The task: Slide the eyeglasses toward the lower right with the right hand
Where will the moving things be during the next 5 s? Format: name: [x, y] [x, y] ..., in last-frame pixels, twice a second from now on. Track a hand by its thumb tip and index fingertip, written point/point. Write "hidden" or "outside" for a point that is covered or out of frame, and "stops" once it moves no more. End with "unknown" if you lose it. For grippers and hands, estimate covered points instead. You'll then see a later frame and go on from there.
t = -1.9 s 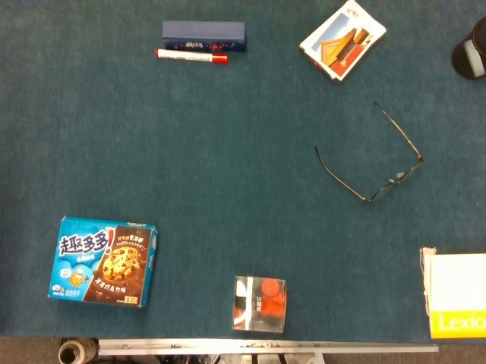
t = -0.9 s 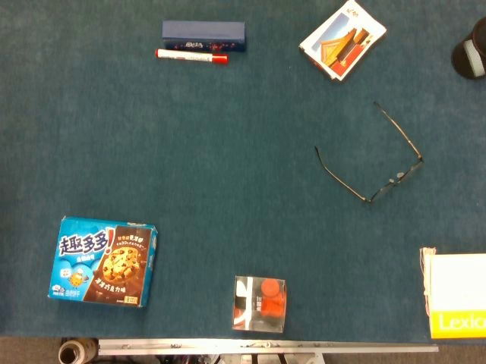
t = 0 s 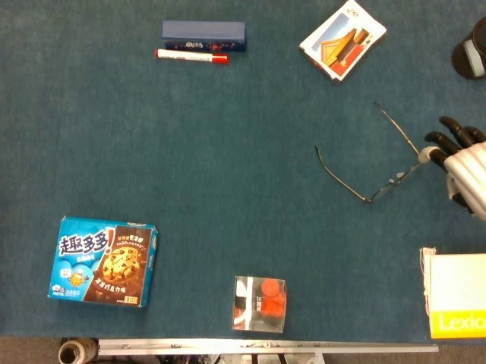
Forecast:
thin-framed eyeglasses: [377, 162] [377, 162] [377, 162] [377, 162] [380, 166] [417, 203] [419, 201] [415, 194] stops
right robot hand: [450, 180]/[420, 158] [423, 184]/[390, 161] [409, 187]/[378, 168] [402, 187]/[379, 175] [403, 195]/[384, 189] [411, 208]/[395, 209] [414, 211]/[399, 211] [413, 211]/[398, 210] [414, 212]/[394, 210] [418, 234]/[378, 215] [432, 218]/[392, 188]

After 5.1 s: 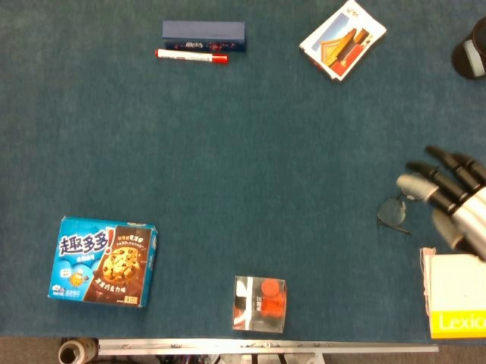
thin-framed eyeglasses: [416, 197] [416, 197] [416, 197] [416, 197] [416, 197] [415, 197] [412, 199] [410, 201] stops
right robot hand: [435, 212]/[397, 180] [468, 164]/[453, 108] [484, 150]/[477, 93] [484, 151]/[481, 93] [483, 152]/[467, 98] [467, 158]/[446, 108] [448, 168]/[424, 118] [446, 174]/[424, 124] [454, 162]/[433, 111] [439, 165]/[415, 115] [428, 173]/[401, 126]

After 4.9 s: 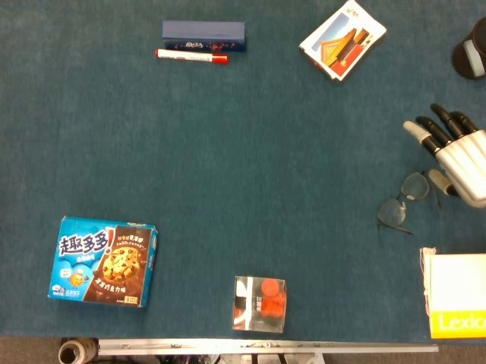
right robot hand: [431, 171]/[404, 124] [418, 179]/[390, 133] [417, 183]/[387, 138] [415, 185]/[385, 141] [415, 186]/[385, 143] [415, 183]/[385, 138] [404, 198]/[373, 153] [392, 221]/[350, 182] [391, 221]/[346, 184] [401, 211]/[360, 172] [414, 202]/[379, 160]

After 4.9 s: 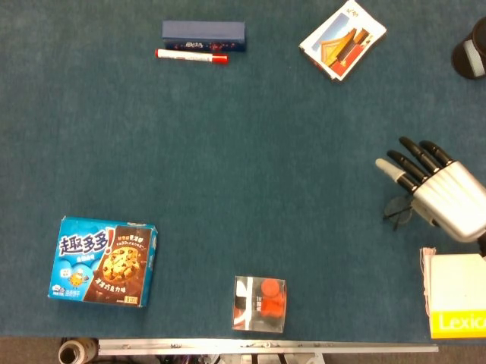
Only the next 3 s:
right robot hand: [412, 202]/[377, 161] [420, 198]/[387, 158] [422, 194]/[389, 153] [422, 192]/[389, 150] stops

